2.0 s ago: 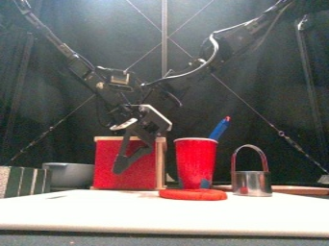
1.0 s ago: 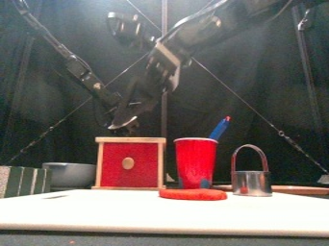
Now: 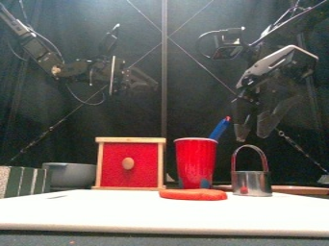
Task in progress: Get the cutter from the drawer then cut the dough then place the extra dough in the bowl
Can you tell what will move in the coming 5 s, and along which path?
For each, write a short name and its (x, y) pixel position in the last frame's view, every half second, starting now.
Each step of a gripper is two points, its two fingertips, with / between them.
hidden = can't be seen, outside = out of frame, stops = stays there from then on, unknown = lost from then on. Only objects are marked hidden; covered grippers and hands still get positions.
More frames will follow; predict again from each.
round metal cutter with handle: (251, 174) (249, 174) (235, 171) (214, 167) (197, 163) (195, 162) (193, 159) (189, 158) (191, 165) stops
robot's left gripper: (146, 85)/(149, 79) (147, 78)/(145, 69) (143, 99)/(142, 90) (134, 108)/(132, 98) (132, 109)/(131, 100) (131, 112)/(130, 103) (131, 114)/(129, 106) (130, 117)/(129, 109) (130, 119)/(128, 111) (134, 114)/(132, 102) (147, 103)/(146, 89)
robot's right gripper: (260, 123)/(239, 130) (252, 140)/(238, 143) (233, 128)/(229, 130) (199, 119)/(197, 121) (196, 125)/(193, 127) (195, 124)/(192, 127) (194, 120)/(191, 122) (190, 119)/(187, 122) (194, 125)/(189, 128) (201, 113)/(187, 121) (221, 92)/(205, 103)

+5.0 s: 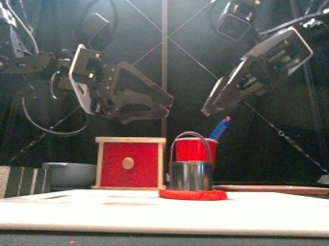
robot's left gripper: (147, 102)/(147, 89) (156, 120)/(160, 109) (156, 130)/(162, 121) (155, 136)/(161, 128) (157, 137)/(163, 130) (156, 142)/(160, 138) (150, 165)/(152, 163) (146, 179)/(149, 178) (148, 171)/(152, 168) (154, 153)/(157, 150) (160, 143)/(165, 137)
robot's right gripper: (223, 94)/(206, 105) (227, 115)/(209, 126) (215, 129)/(199, 137) (214, 129)/(200, 139) (215, 131)/(201, 139) (214, 138)/(205, 143) (214, 153)/(206, 157) (219, 175)/(211, 179) (219, 167)/(211, 171) (223, 149)/(211, 156) (214, 145)/(200, 153)

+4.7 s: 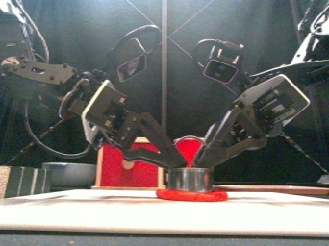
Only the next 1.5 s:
robot's left gripper: (156, 150)/(159, 148) (161, 130)/(167, 121) (143, 126)/(143, 118) (143, 153)/(143, 152)
robot's right gripper: (220, 148)/(206, 155) (211, 142)/(198, 150) (203, 139)/(193, 147) (206, 137)/(197, 144)

